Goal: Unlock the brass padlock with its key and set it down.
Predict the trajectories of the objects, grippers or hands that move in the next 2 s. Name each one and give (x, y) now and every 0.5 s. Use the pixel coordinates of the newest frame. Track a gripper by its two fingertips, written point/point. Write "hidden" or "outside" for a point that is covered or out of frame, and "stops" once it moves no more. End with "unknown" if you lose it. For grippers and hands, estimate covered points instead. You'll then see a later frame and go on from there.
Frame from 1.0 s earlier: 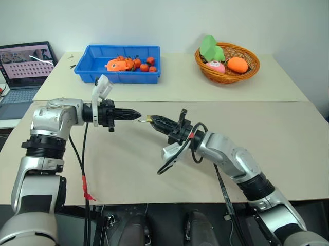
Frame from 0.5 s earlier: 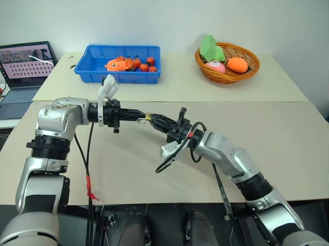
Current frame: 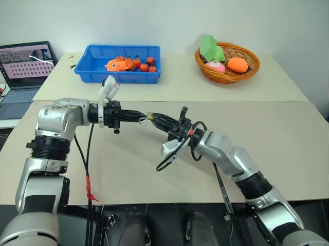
brass padlock with key: (148, 117) (154, 121) (158, 140) (160, 148) (163, 149)
left gripper: (147, 116)/(147, 117) (143, 125)/(143, 126) (142, 147)/(142, 148) (141, 150)/(140, 152) (142, 143)/(141, 144)
right gripper: (152, 114)/(151, 119) (156, 117)/(155, 122) (159, 136)/(159, 141) (161, 137)/(160, 150) (182, 139)/(176, 154)

